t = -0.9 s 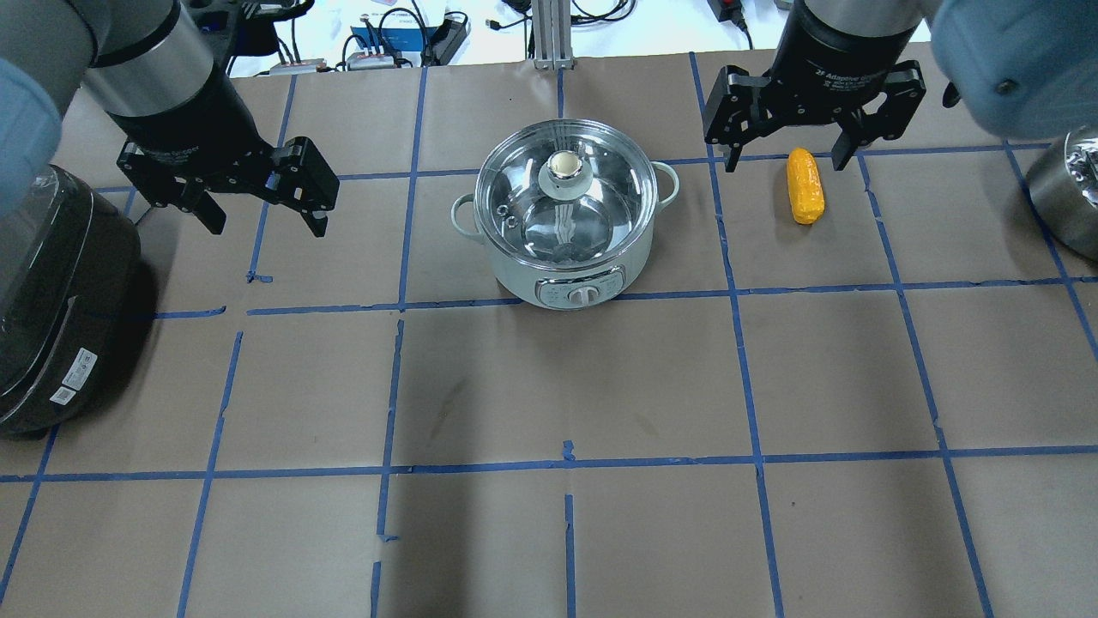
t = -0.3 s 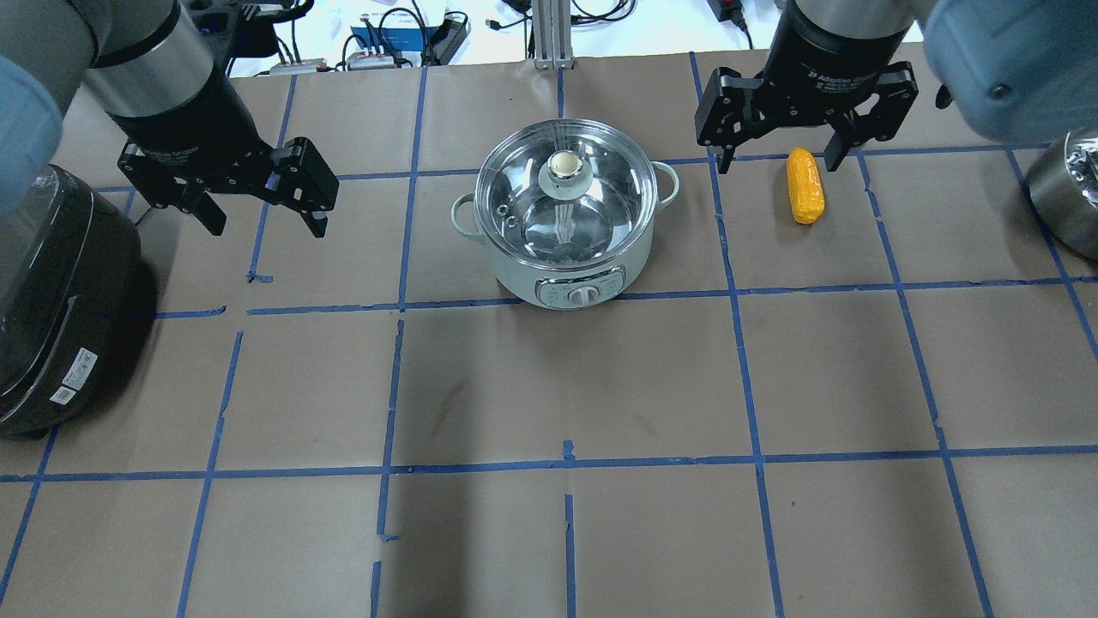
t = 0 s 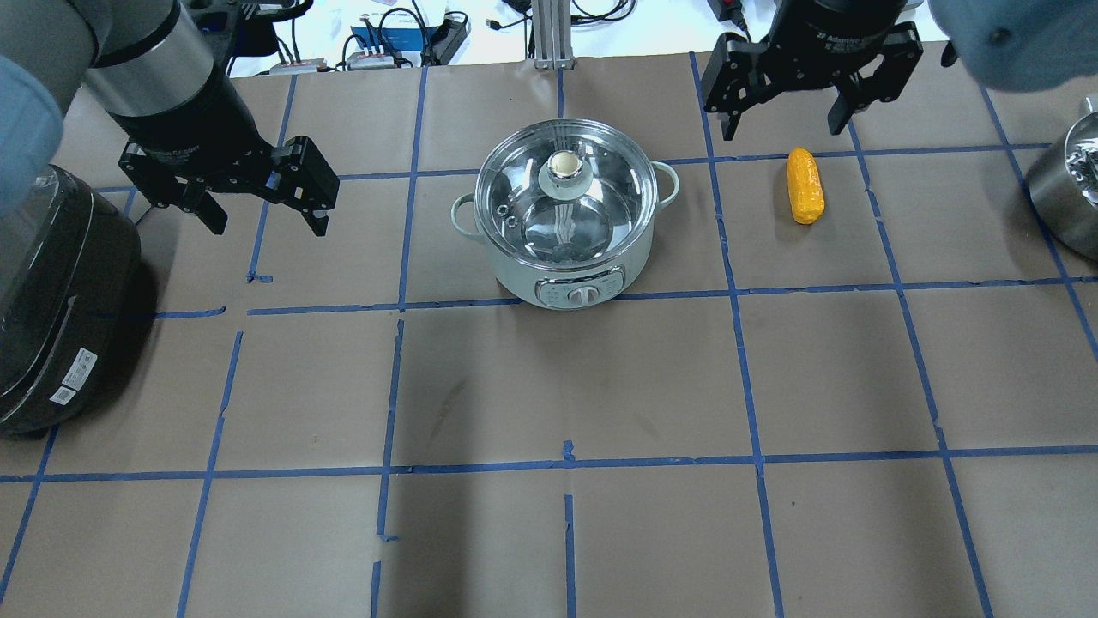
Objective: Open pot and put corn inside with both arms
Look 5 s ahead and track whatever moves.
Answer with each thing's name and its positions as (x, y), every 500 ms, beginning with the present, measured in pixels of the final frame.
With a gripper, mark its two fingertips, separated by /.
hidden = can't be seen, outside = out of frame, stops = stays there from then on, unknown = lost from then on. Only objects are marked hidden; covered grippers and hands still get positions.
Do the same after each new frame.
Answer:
glass pot lid with knob: (564, 189) (564, 189) (564, 189) (564, 189) (568, 188) (516, 150) (401, 147) (321, 181) (327, 209) (335, 221) (338, 223)
yellow corn cob: (805, 185) (805, 185) (805, 185) (805, 185) (806, 188) (802, 170) (711, 161) (602, 179) (568, 209) stops
robot's left gripper: (230, 226)/(321, 227) (310, 169)/(396, 166) (495, 160)/(567, 150) (537, 176)/(604, 163) (549, 177)/(594, 168) (533, 134)/(571, 127) (349, 108)/(386, 106) (297, 172)/(330, 171) (308, 197)/(338, 196) (313, 205)/(344, 204) (284, 179)/(342, 177)
robot's right gripper: (729, 133)/(826, 129) (780, 81)/(869, 74) (792, 136)/(856, 131) (779, 181)/(829, 178) (784, 195)/(818, 193) (797, 178)/(821, 177) (698, 149)/(725, 146) (569, 181)/(595, 178) (556, 210)/(581, 206) (560, 221)/(585, 216) (569, 181)/(635, 171)

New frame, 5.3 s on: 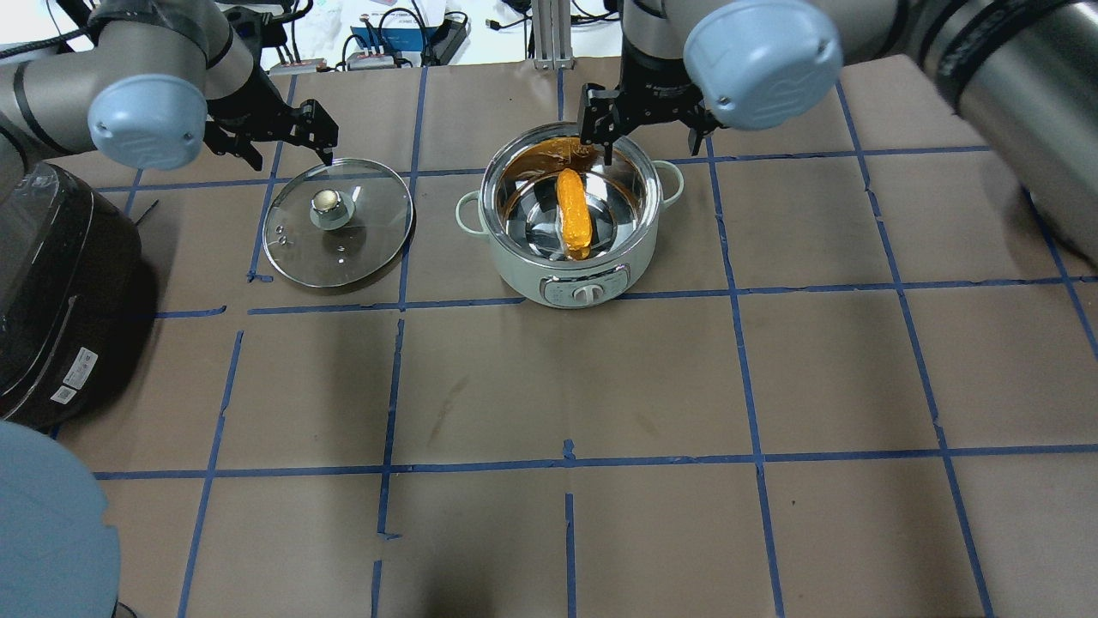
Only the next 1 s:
robot's left gripper: (267, 167)/(330, 163) (233, 166)/(314, 163) (240, 177)/(327, 176)
robot's right gripper: (611, 160)/(689, 152) (702, 172)/(789, 175) (722, 176)/(819, 183)

